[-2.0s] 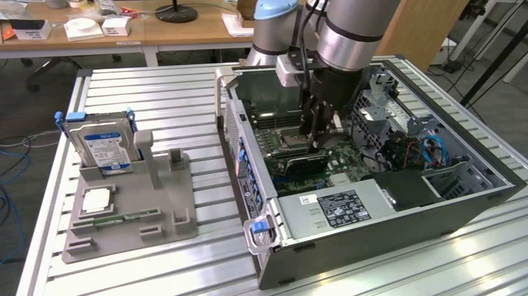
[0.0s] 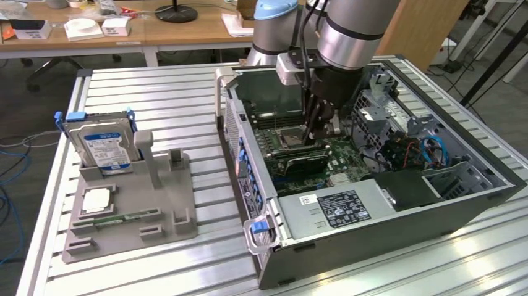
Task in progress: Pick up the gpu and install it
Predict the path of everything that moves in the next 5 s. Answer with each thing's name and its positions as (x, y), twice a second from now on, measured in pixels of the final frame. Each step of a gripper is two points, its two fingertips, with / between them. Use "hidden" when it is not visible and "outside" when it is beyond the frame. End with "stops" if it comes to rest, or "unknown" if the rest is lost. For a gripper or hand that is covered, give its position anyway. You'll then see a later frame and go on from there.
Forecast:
gripper: (308, 143)/(308, 143) (308, 143)/(308, 143) (308, 143)/(308, 143) (307, 143)/(308, 143) (307, 143)/(307, 144) (305, 147)/(305, 147) (303, 150)/(303, 150) (302, 153)/(302, 154) (301, 156)/(301, 157) stops

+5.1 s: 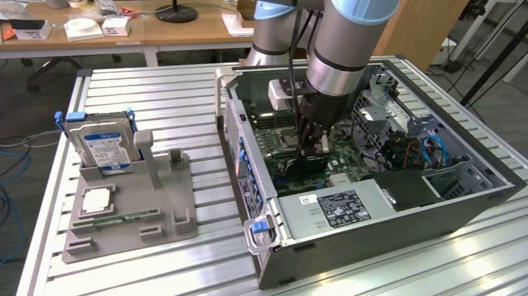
gripper: (300, 159)/(300, 159) (299, 161)/(299, 161) (299, 161)/(299, 161) (299, 156)/(299, 156) (292, 157)/(292, 157) (284, 158)/(284, 159) (280, 157)/(280, 158) (278, 156)/(278, 156) (274, 155)/(274, 156) (272, 154)/(272, 154) (270, 152)/(270, 152)

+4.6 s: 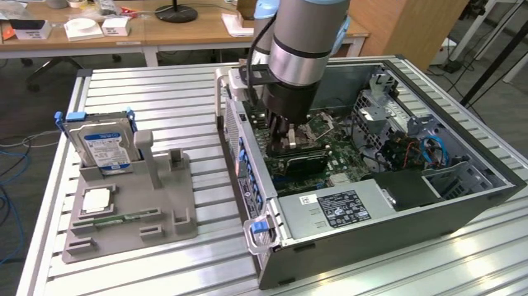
gripper: (271, 154)/(271, 154) (270, 152)/(270, 152) (267, 152)/(267, 152) (265, 152)/(265, 153) (264, 153)/(264, 153) (262, 153)/(262, 153) stops

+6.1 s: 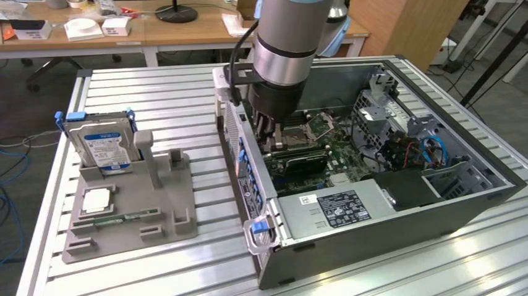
gripper: (262, 153)/(262, 153) (272, 151)/(272, 151) (283, 149)/(283, 150) (293, 148)/(293, 149) (299, 149)/(299, 150) (303, 152)/(303, 152) (305, 154)/(306, 154) (306, 154)/(306, 154) (306, 156)/(306, 156) (305, 157)/(305, 158) (307, 152)/(307, 152)

